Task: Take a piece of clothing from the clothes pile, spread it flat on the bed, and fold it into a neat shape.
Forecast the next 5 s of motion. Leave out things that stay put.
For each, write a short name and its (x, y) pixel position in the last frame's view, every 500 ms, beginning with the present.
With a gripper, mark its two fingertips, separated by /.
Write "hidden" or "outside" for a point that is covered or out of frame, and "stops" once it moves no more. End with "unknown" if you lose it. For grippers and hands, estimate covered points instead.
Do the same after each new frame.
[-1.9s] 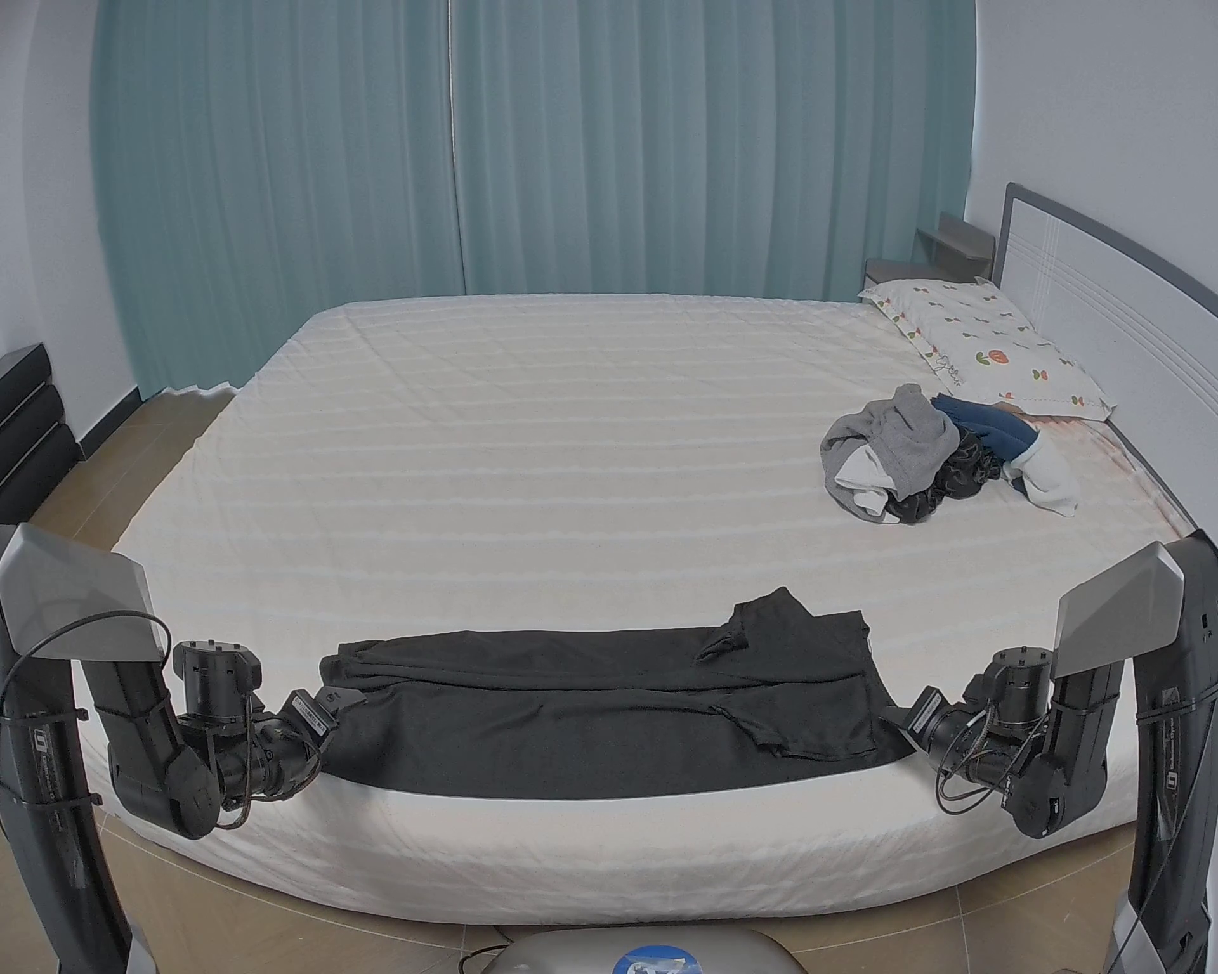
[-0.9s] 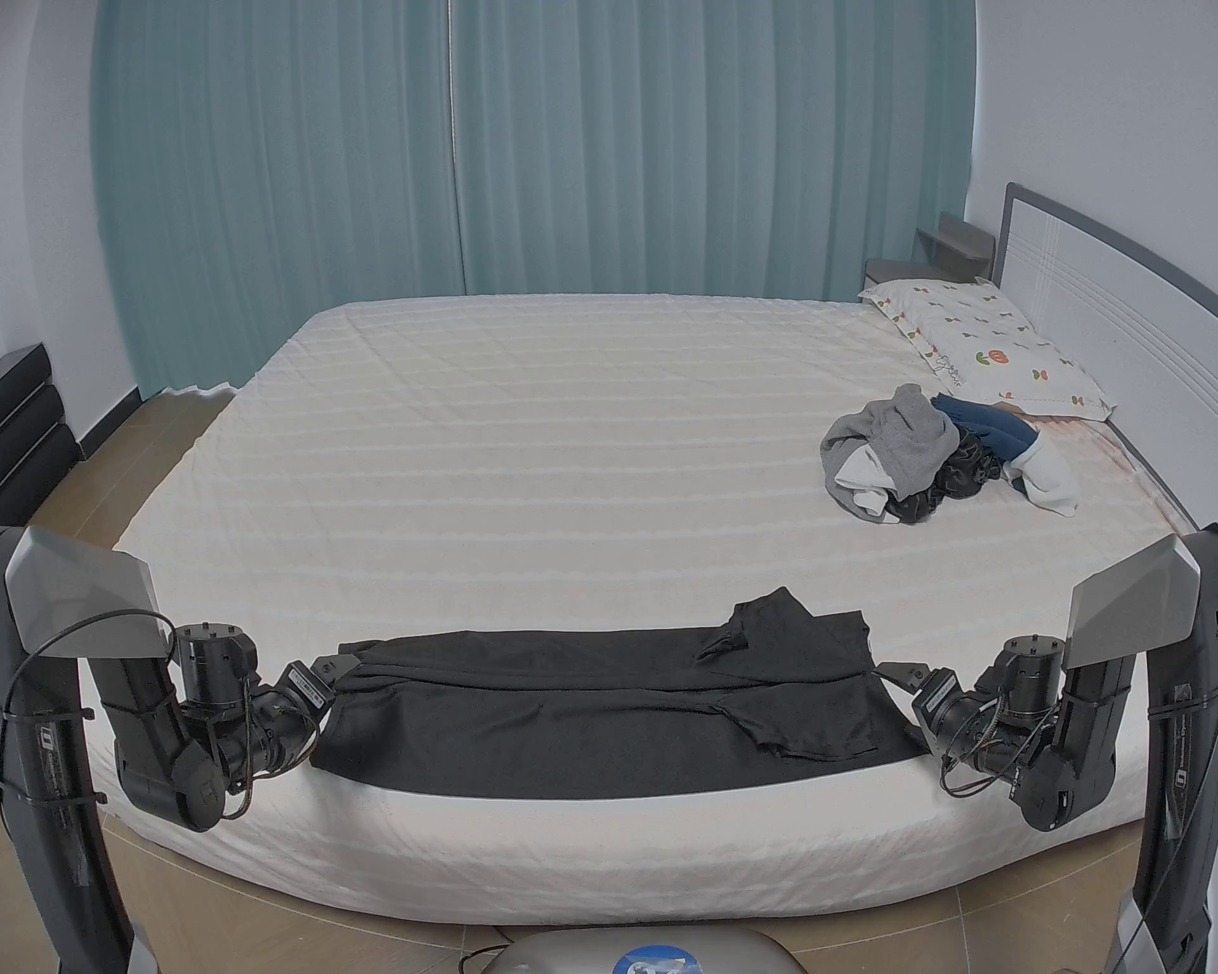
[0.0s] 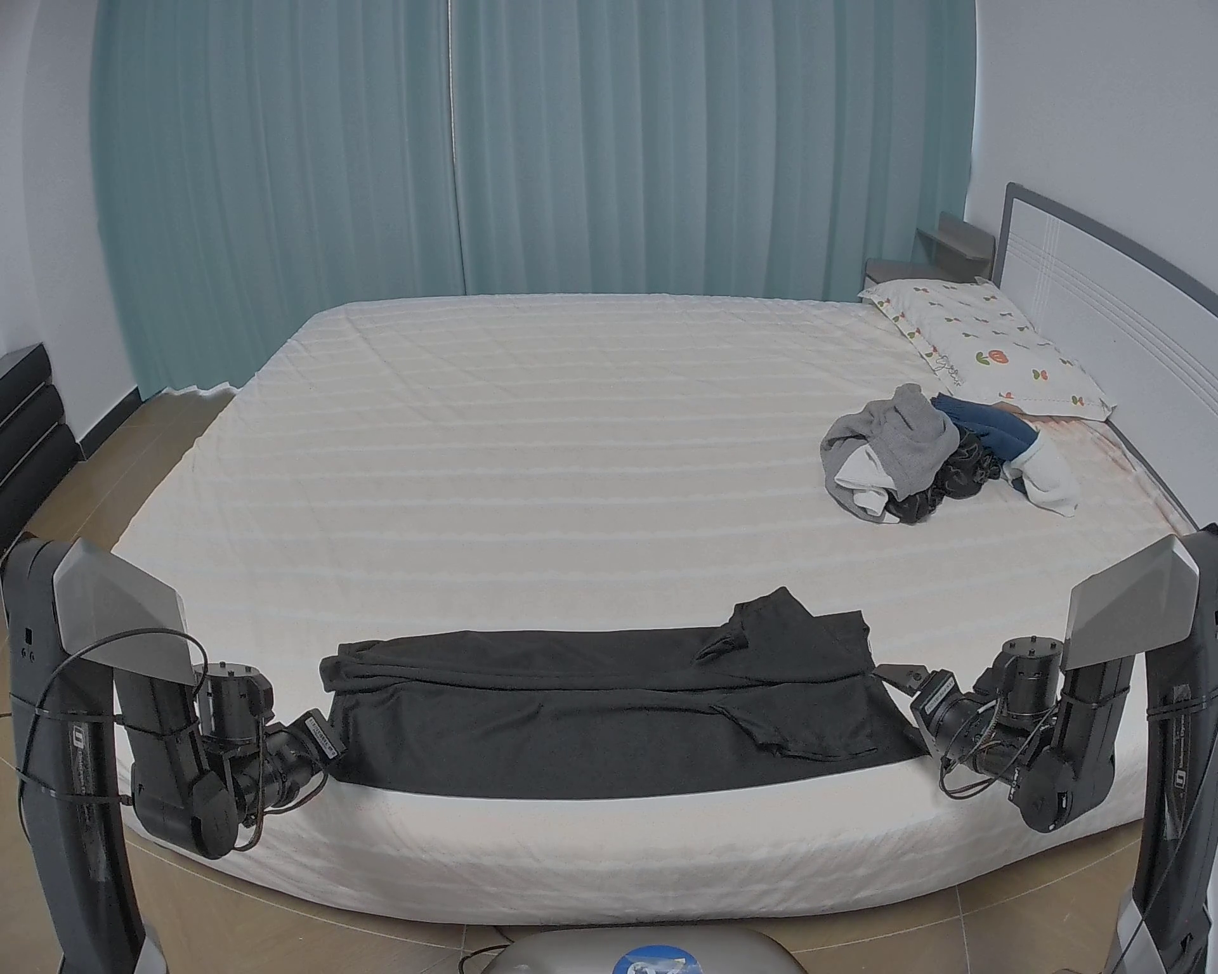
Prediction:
black T-shirt: (624, 708) (624, 708) (624, 708) (624, 708) (624, 708) (622, 710) (620, 712) (620, 712) (622, 721) (627, 768) (628, 783)
robot's left gripper: (332, 734)/(335, 732) (311, 753)/(315, 751) (306, 730)/(329, 707) (321, 741)/(374, 703) (334, 744)/(363, 725) (327, 763)/(330, 761) (310, 758)/(313, 756) (281, 756)/(333, 716) (282, 729)/(326, 678) (287, 732)/(329, 680) (293, 733)/(330, 677)
robot's right gripper: (881, 664)/(909, 721) (880, 664)/(909, 721) (880, 665)/(908, 722) (878, 667)/(908, 723) (878, 667)/(908, 723) (878, 668)/(908, 724) (879, 667)/(908, 724) (884, 661)/(911, 719) (900, 635)/(920, 700) (855, 636)/(882, 697) (742, 666)/(794, 715)

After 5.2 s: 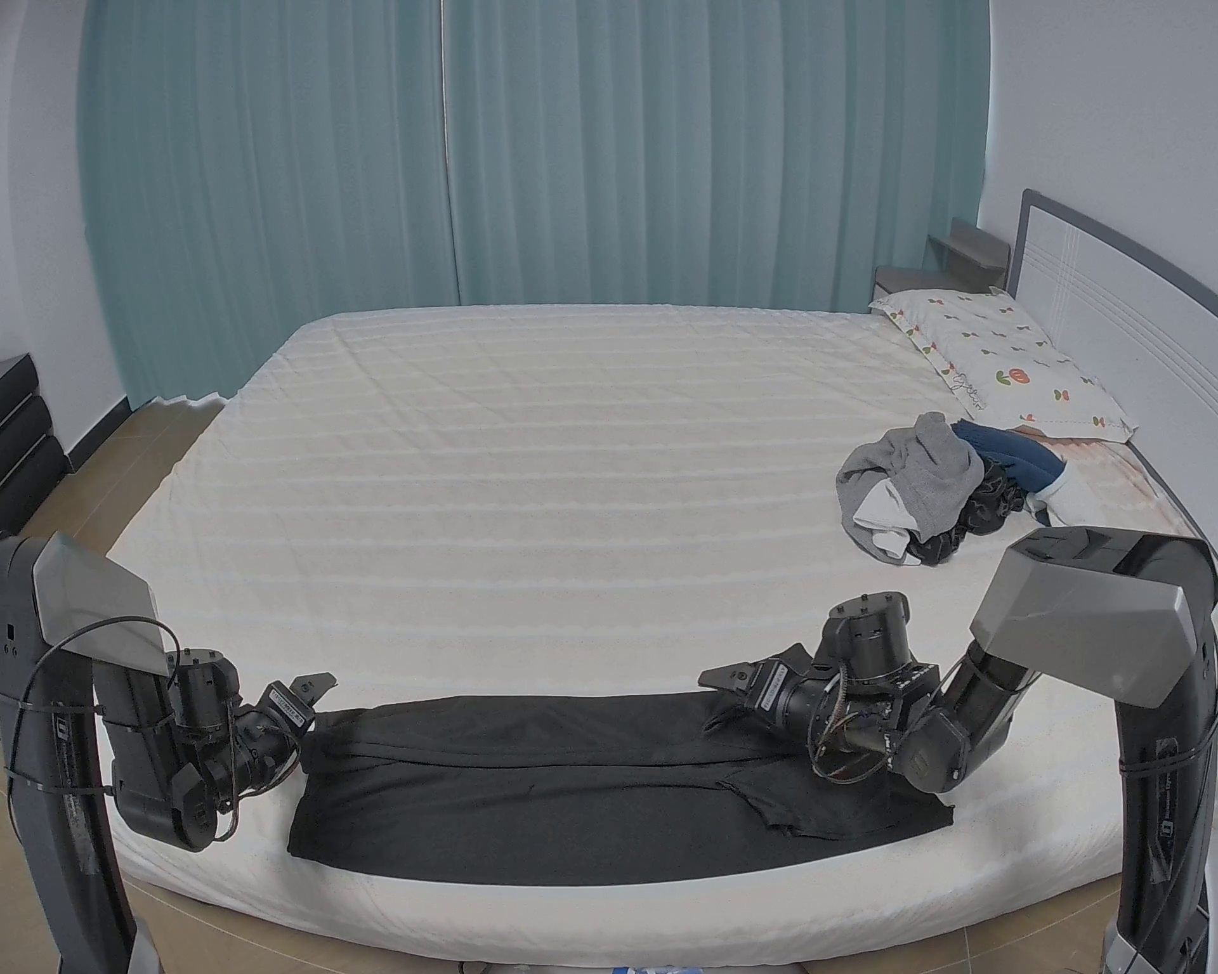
black T-shirt: (628, 784) (628, 784) (628, 784) (628, 784) (628, 784) (628, 784) (628, 784) (628, 784) (628, 770) (626, 746) (626, 746)
robot's left gripper: (294, 735)/(331, 678) (295, 735)/(332, 679) (296, 734)/(333, 678) (297, 735)/(334, 679) (297, 736)/(334, 680) (297, 736)/(335, 681) (297, 736)/(335, 681) (297, 736)/(335, 681) (297, 742)/(335, 686) (313, 737)/(356, 682) (312, 717)/(358, 662)
robot's right gripper: (708, 668)/(766, 712) (675, 625)/(732, 670) (731, 599)/(783, 642) (800, 629)/(853, 663) (818, 668)/(838, 678) (855, 678)/(857, 679) (857, 693)/(860, 694) (835, 661)/(887, 688) (865, 632)/(897, 690) (866, 653)/(898, 711) (862, 657)/(895, 715)

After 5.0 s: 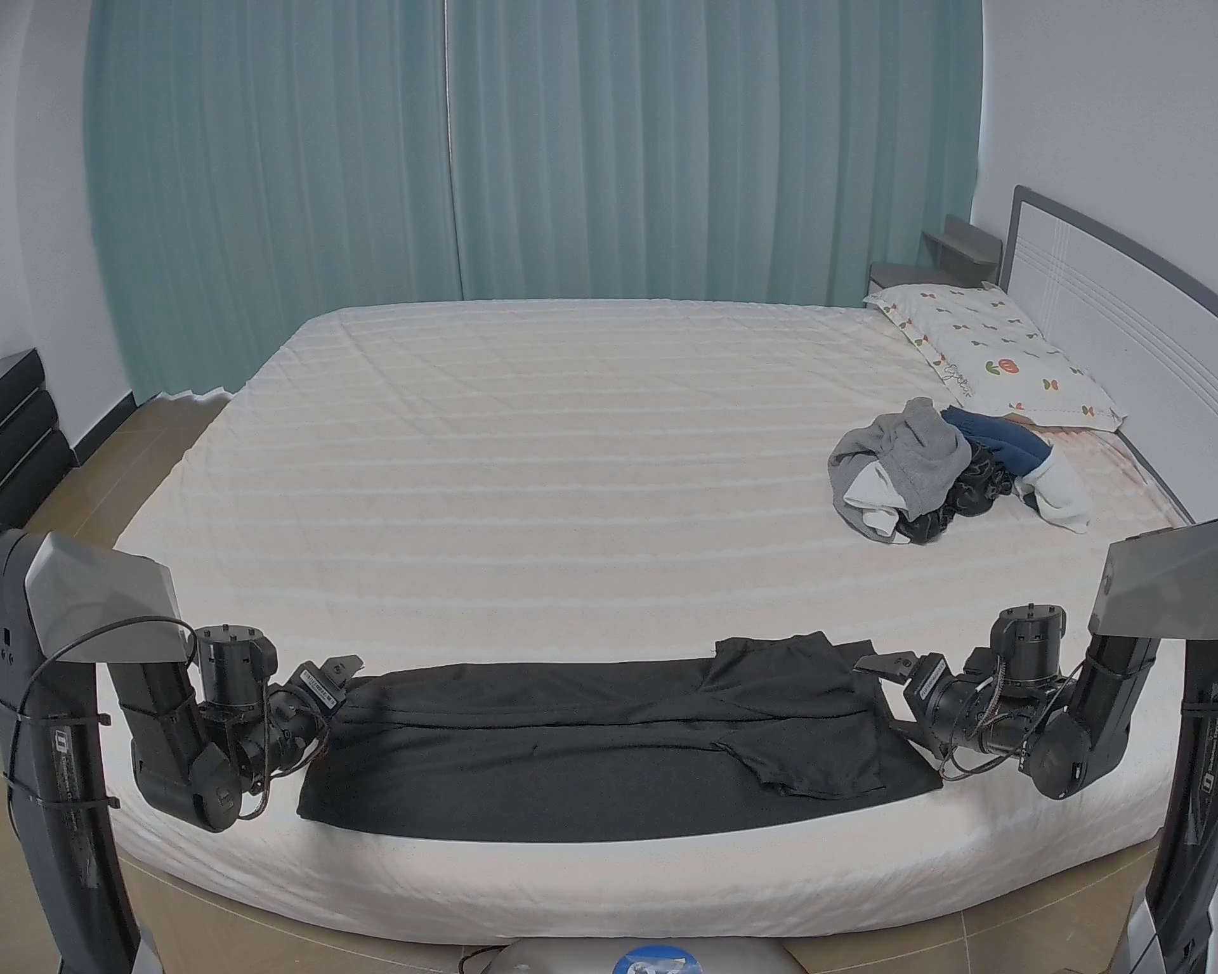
robot's left gripper: (312, 717)/(358, 662) (313, 716)/(362, 671) (328, 693)/(331, 691) (319, 688)/(321, 685) (319, 674)/(320, 671) (319, 672)/(321, 669) (318, 663)/(320, 660) (310, 609)/(311, 606) (319, 680)/(322, 677) (322, 720)/(328, 714) (292, 740)/(335, 692)
robot's right gripper: (862, 657)/(895, 715) (861, 657)/(894, 714) (861, 657)/(893, 715) (842, 657)/(880, 715) (822, 648)/(862, 710) (814, 640)/(855, 698) (833, 661)/(835, 664) (850, 594)/(852, 597) (851, 683)/(853, 686) (846, 694)/(857, 705) (866, 640)/(902, 692)

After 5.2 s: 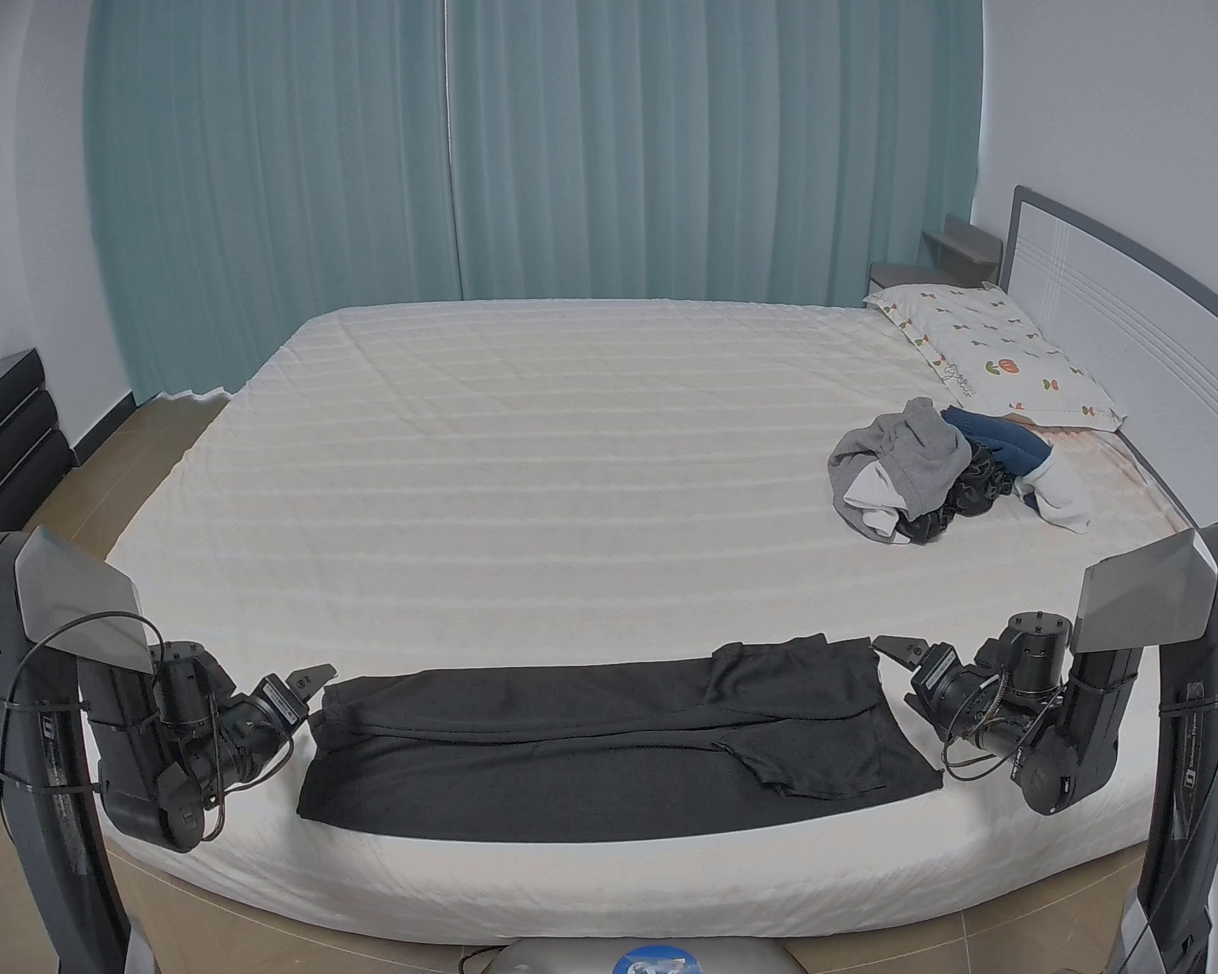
black T-shirt: (626, 748) (626, 748) (626, 748) (626, 748) (626, 748) (626, 748) (623, 748) (615, 749) (589, 745) (574, 742) (569, 736)
robot's left gripper: (291, 719)/(332, 671) (295, 700)/(352, 666) (319, 728)/(385, 713) (316, 725)/(382, 710) (315, 722)/(384, 709) (315, 735)/(386, 728) (346, 734)/(352, 733) (325, 717)/(331, 716) (287, 694)/(293, 693) (275, 663)/(280, 660) (290, 662)/(295, 660)
robot's right gripper: (881, 634)/(911, 688) (884, 648)/(912, 702) (881, 653)/(910, 706) (880, 654)/(909, 707) (880, 654)/(909, 707) (880, 655)/(909, 708) (880, 655)/(909, 708) (895, 637)/(920, 694) (935, 608)/(952, 668) (928, 621)/(946, 680) (926, 623)/(944, 682)

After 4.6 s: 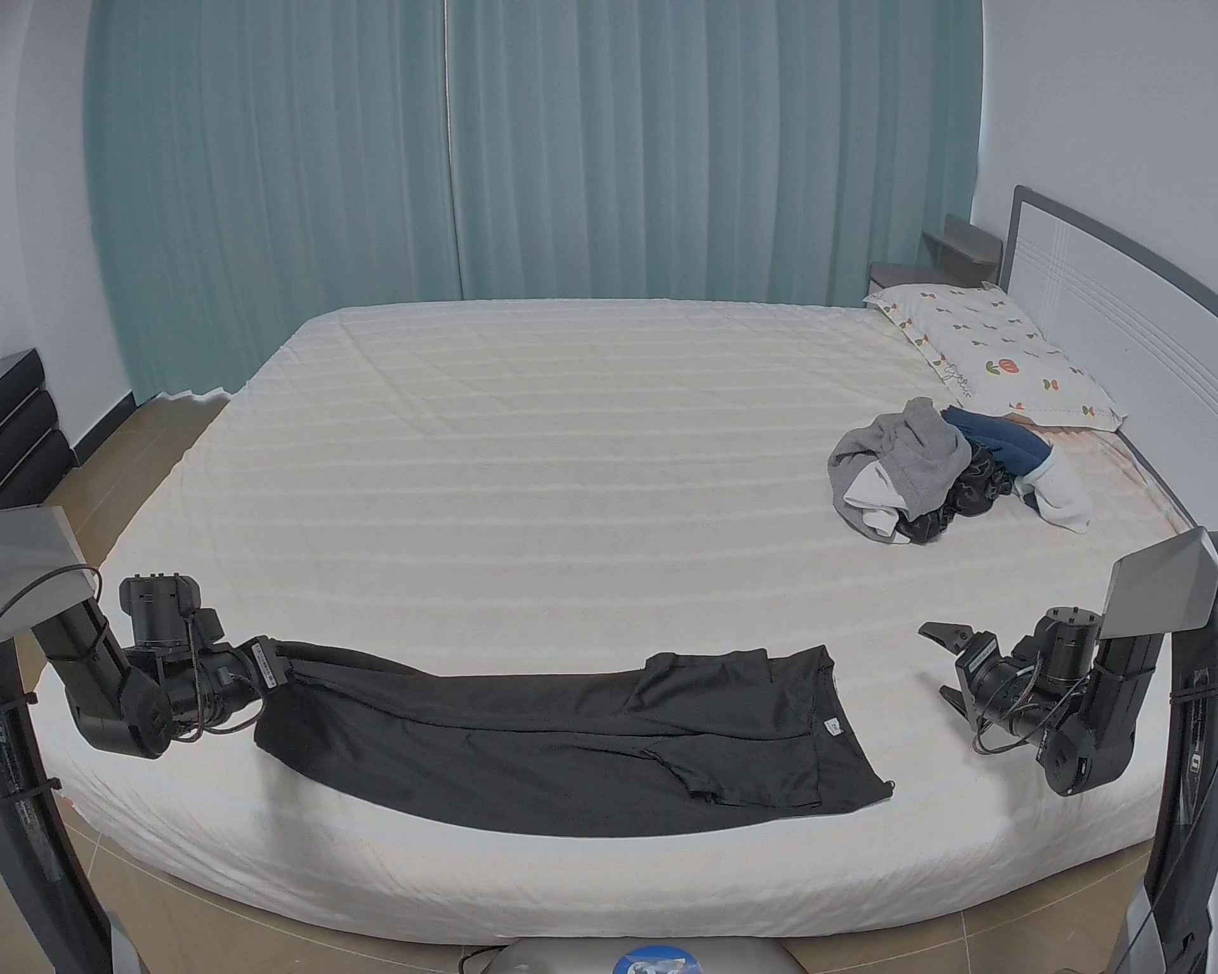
black T-shirt: (571, 742) (568, 734) (566, 727) (563, 719) (526, 721) (498, 725) (500, 732) (505, 733) (537, 736) (600, 739) (664, 742)
robot's left gripper: (282, 664)/(287, 662) (292, 657)/(296, 654) (349, 645)/(354, 642) (419, 636)/(425, 633) (541, 631)/(548, 628) (562, 662)/(605, 640) (507, 689)/(587, 637) (428, 699)/(473, 621) (371, 697)/(403, 616) (367, 702)/(396, 623) (369, 709)/(399, 631)
robot's right gripper: (927, 622)/(945, 681) (925, 623)/(944, 682) (925, 624)/(944, 683) (924, 624)/(943, 683) (924, 624)/(943, 683) (922, 627)/(942, 685) (922, 628)/(942, 686) (921, 630)/(942, 687) (915, 629)/(936, 686) (837, 629)/(871, 679) (788, 614)/(826, 661)

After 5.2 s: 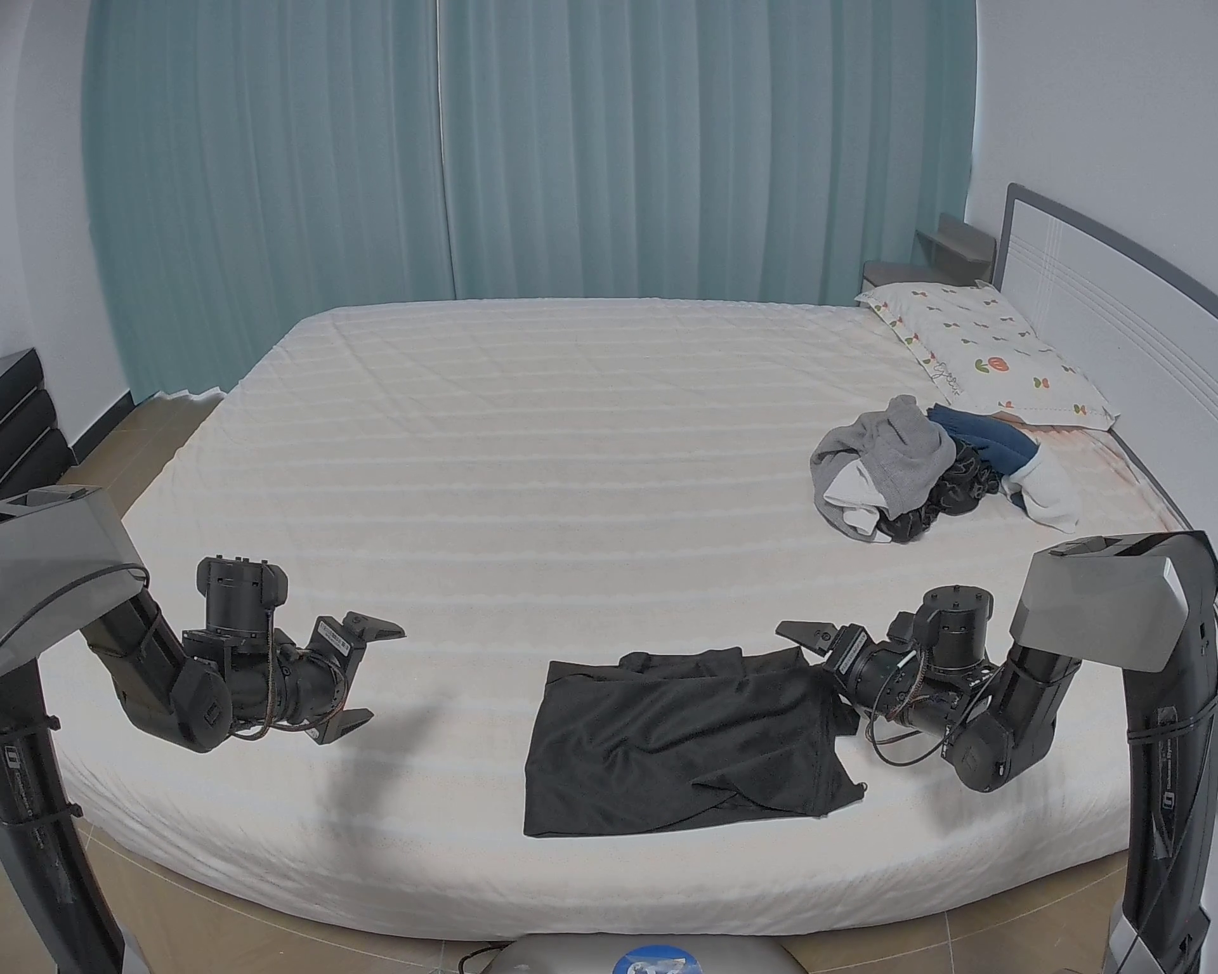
robot's right gripper: (786, 618)/(825, 665) (784, 629)/(824, 673) (819, 631)/(821, 634) (823, 625)/(833, 638) (826, 640)/(861, 686) (799, 721)/(845, 745) (809, 751)/(826, 757) (840, 752)/(842, 753) (841, 758)/(845, 759) (813, 740)/(859, 754) (797, 776)/(846, 784)

